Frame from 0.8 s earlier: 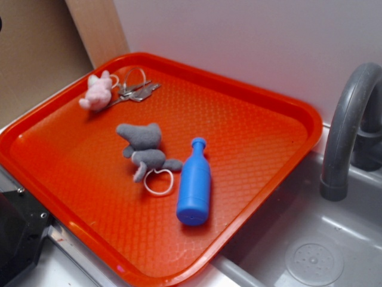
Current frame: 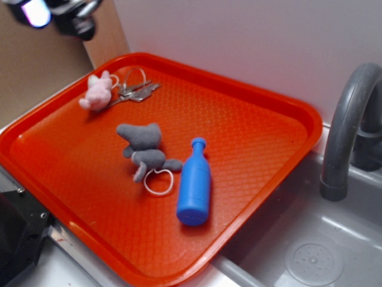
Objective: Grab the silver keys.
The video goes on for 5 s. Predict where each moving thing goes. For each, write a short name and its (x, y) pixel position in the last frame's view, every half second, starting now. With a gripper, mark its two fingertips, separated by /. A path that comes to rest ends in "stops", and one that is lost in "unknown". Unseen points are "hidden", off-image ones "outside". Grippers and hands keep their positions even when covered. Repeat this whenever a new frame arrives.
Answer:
black robot gripper: (87, 38)/(38, 26) (122, 31)/(79, 18) (110, 33)/(84, 15) (98, 34)/(89, 13) (93, 38)/(97, 14) (101, 46)/(110, 20) (106, 57)/(122, 34) (110, 75)/(130, 52) (119, 91)/(139, 69) (128, 99)/(144, 81) (134, 96)/(146, 84)

